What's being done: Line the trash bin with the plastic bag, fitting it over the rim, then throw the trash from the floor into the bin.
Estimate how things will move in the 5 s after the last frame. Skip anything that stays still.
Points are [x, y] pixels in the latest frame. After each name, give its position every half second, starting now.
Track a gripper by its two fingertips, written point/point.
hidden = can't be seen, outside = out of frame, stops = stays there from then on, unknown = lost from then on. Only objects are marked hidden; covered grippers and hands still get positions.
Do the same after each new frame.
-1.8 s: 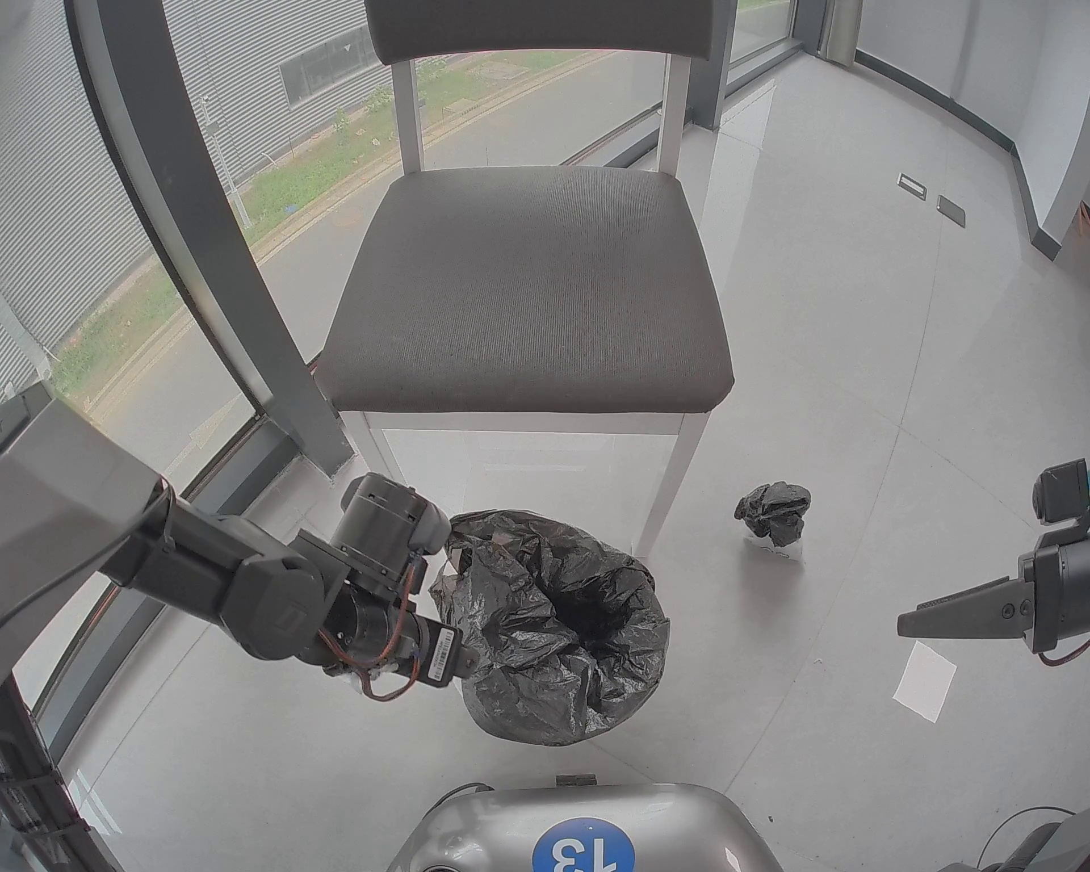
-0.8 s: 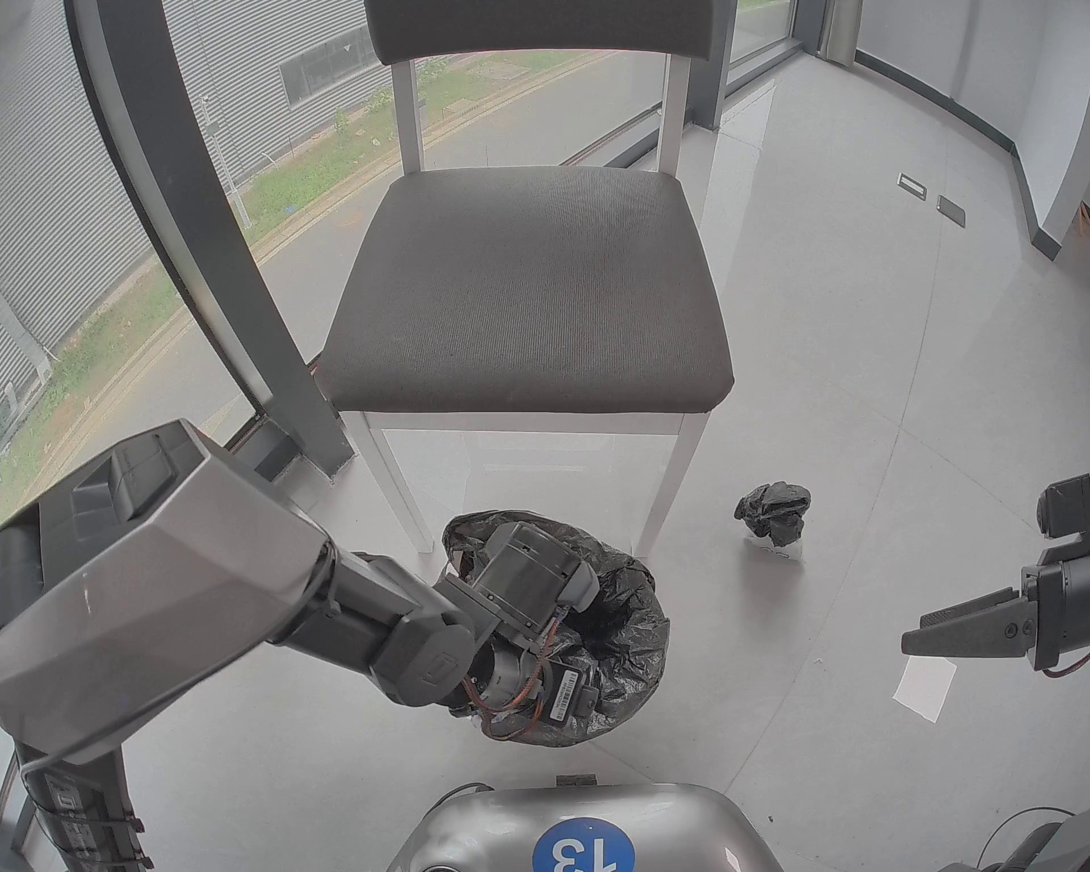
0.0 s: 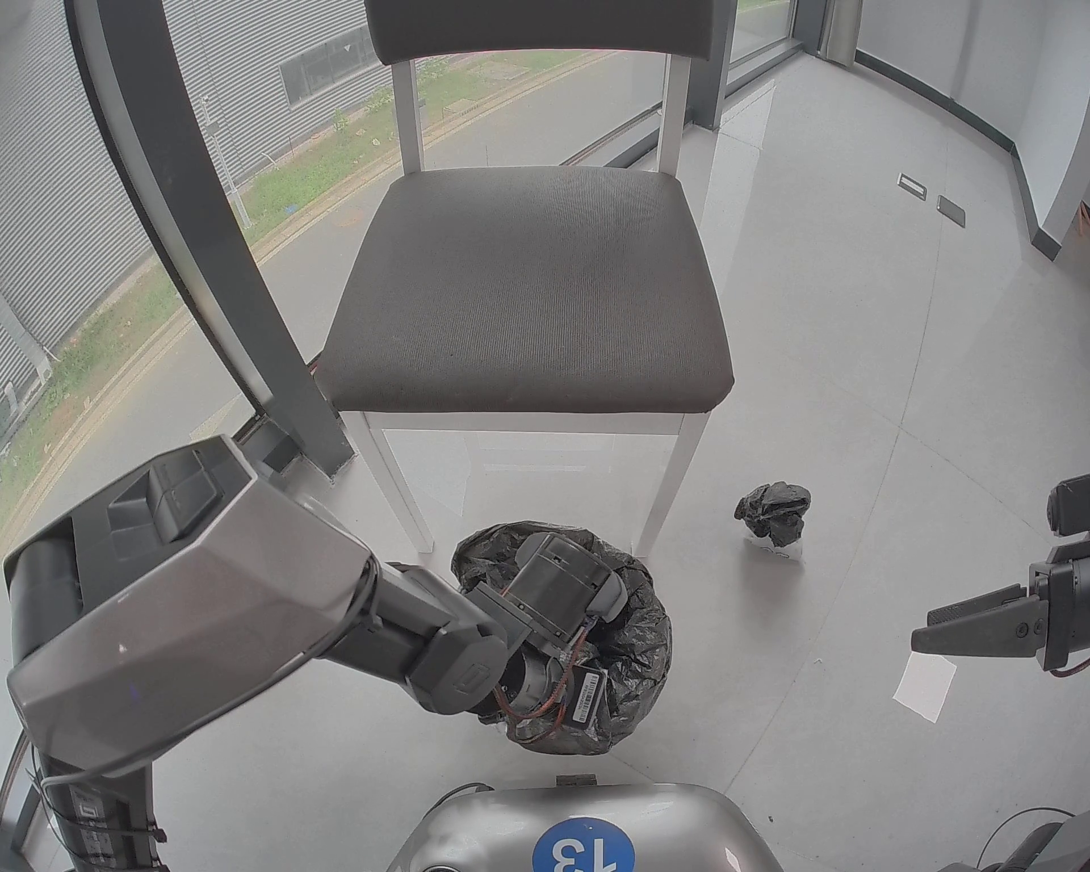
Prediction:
black plastic bin liner: [562, 637] [563, 638] [563, 638] [564, 639] [565, 638] [560, 633] [547, 627] [538, 627] [533, 624] stops
robot's left gripper: [558, 690]/[563, 692] [503, 645]/[507, 646] [461, 616]/[540, 632] [462, 627]/[553, 647] [506, 632]/[523, 635] [464, 606]/[468, 607] [427, 580]/[431, 581] [387, 590]/[391, 590] [351, 590]/[429, 598] [319, 537]/[403, 539] [316, 548]/[399, 553]

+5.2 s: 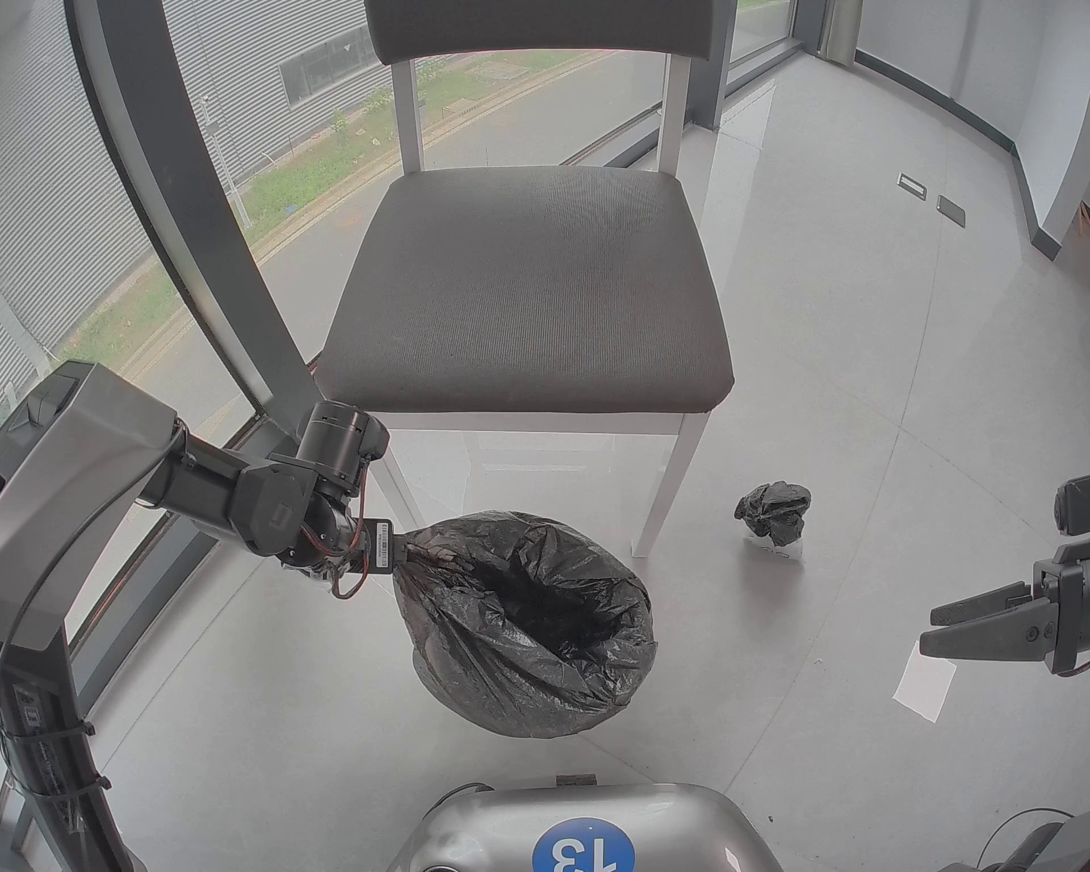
robot's left gripper: [317, 550]/[400, 555] [341, 555]/[378, 557] [383, 572]/[388, 572] [378, 588]/[467, 590] [350, 585]/[443, 584] [378, 567]/[478, 569] [436, 574]/[530, 579] [373, 568]/[455, 565] [330, 553]/[409, 541] [372, 531]/[464, 520] [367, 508]/[466, 515]
robot's right gripper: [925, 644]/[935, 620] [924, 646]/[935, 622] [924, 648]/[934, 624] [921, 655]/[932, 630] [910, 717]/[925, 684] [903, 755]/[926, 728] [910, 669]/[937, 665] [917, 638]/[942, 645] [938, 664]/[957, 667] [942, 682]/[963, 680] [966, 658]/[1011, 639]

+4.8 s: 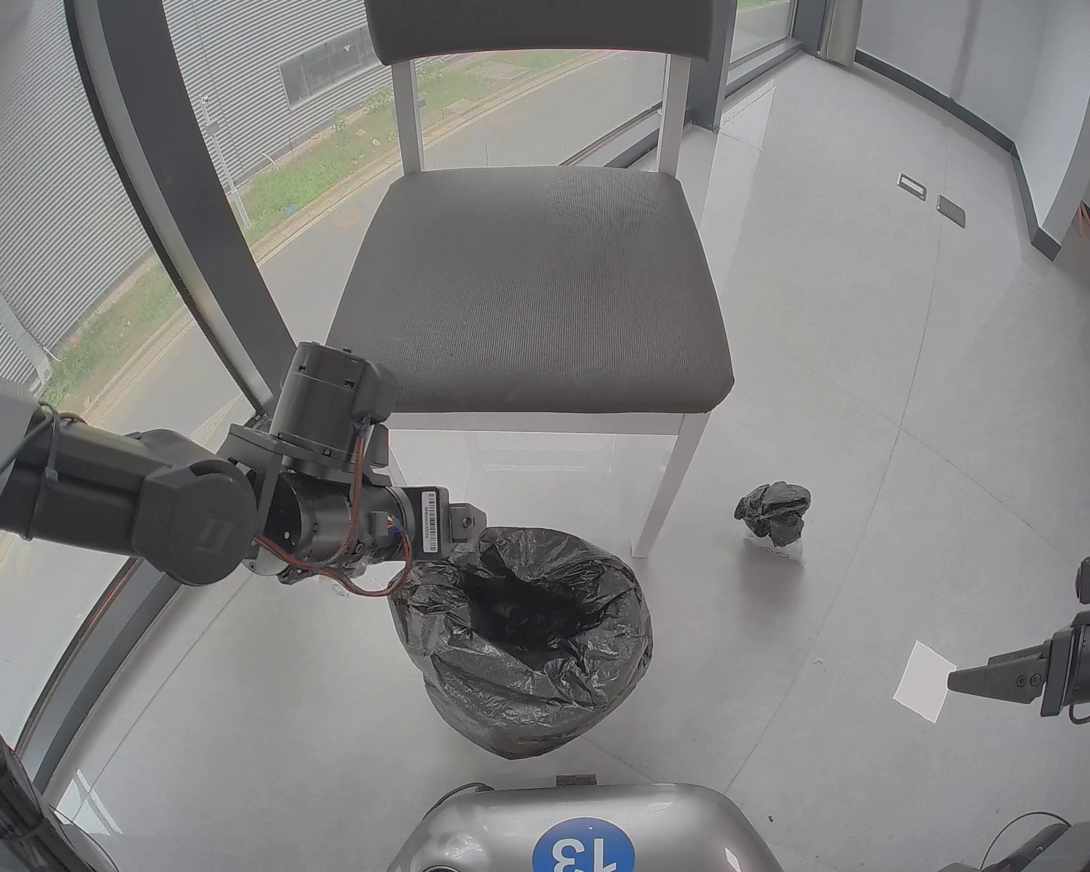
robot's left gripper: [383, 525]/[482, 525] [368, 495]/[467, 503] [344, 470]/[441, 471] [299, 427]/[390, 419] [285, 420]/[373, 410] [270, 439]/[358, 434] [251, 437]/[337, 430] [252, 438]/[338, 431] [249, 443]/[334, 435] stops
robot's right gripper: [953, 679]/[992, 666] [975, 606]/[1023, 590] [950, 588]/[1003, 564] [899, 574]/[951, 555] [872, 594]/[924, 575] [870, 585]/[921, 569] [864, 549]/[913, 536] [825, 474]/[871, 476] [789, 483]/[834, 489] [784, 480]/[829, 486] [771, 486]/[815, 492]

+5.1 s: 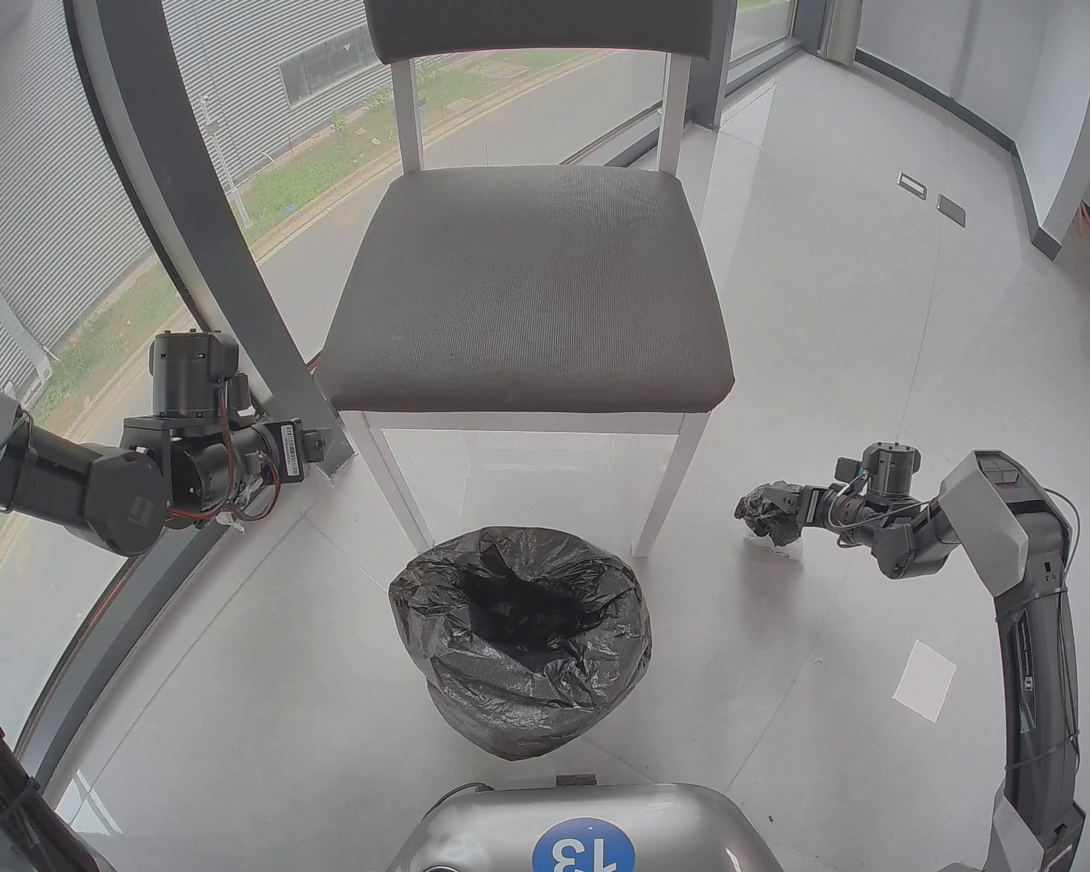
crumpled black plastic trash: [773, 513] [766, 516] [765, 514] [771, 495] [763, 475] [686, 461] [579, 492] [501, 518] [475, 554] [520, 608] [552, 632]
robot's left gripper: [247, 446]/[330, 439] [249, 445]/[332, 437] [254, 451]/[337, 444] [271, 464]/[357, 461] [246, 471]/[328, 465] [225, 450]/[308, 452] [232, 439]/[316, 442] [231, 393]/[315, 392] [217, 391]/[299, 387] [213, 391]/[295, 387] [207, 389]/[289, 386]
robot's right gripper: [768, 491]/[811, 497] [782, 505]/[784, 505] [786, 503]/[788, 503] [832, 488]/[834, 489] [783, 439]/[785, 440] [679, 423]/[682, 424] [592, 467]/[596, 467] [511, 477]/[515, 476] [473, 530]/[477, 530] [441, 561]/[513, 545] [470, 547]/[549, 530]

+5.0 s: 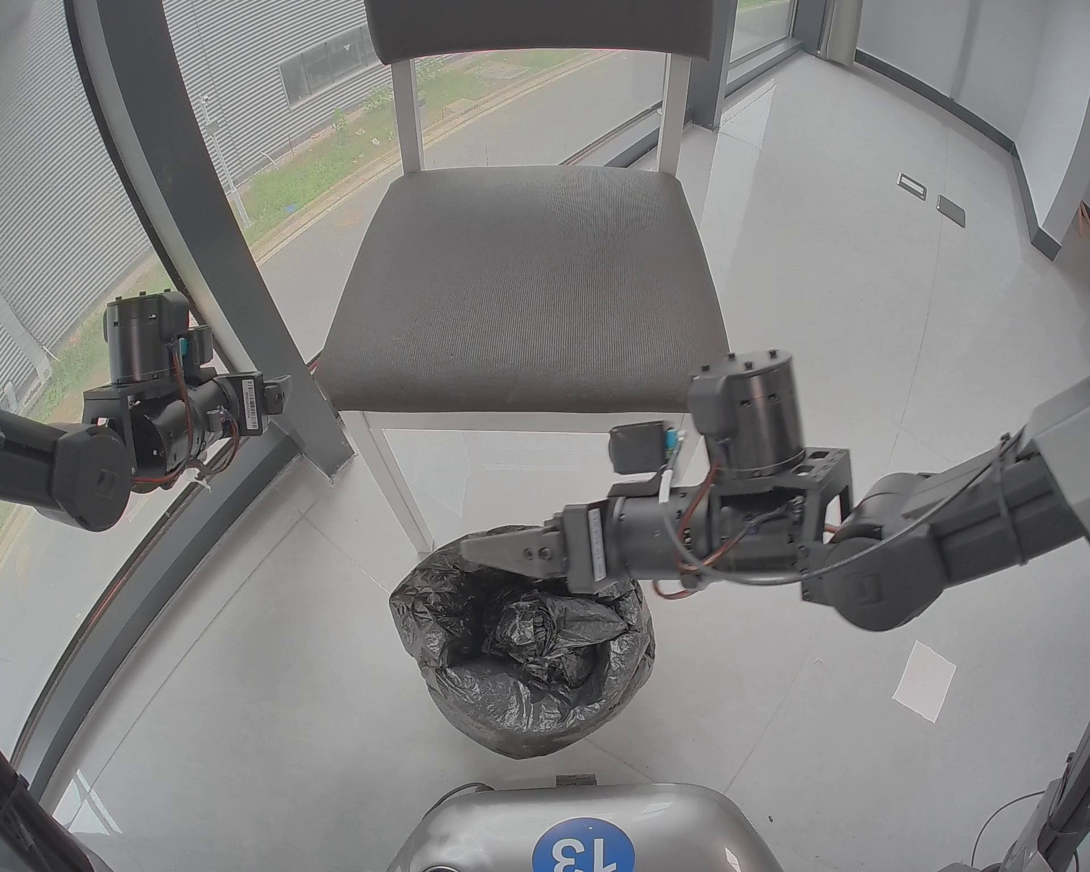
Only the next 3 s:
robot's left gripper: [207, 389]/[289, 386] [131, 367]/[217, 393] outside/[77, 450] outside/[53, 693] [65, 748]/[147, 797] [65, 730]/[149, 788] [57, 725]/[139, 779]
robot's right gripper: [470, 547]/[549, 530] [811, 464]/[875, 455] [1053, 523]/outside outside [1043, 704]/outside [1020, 735]/[1074, 695] [1042, 711]/outside

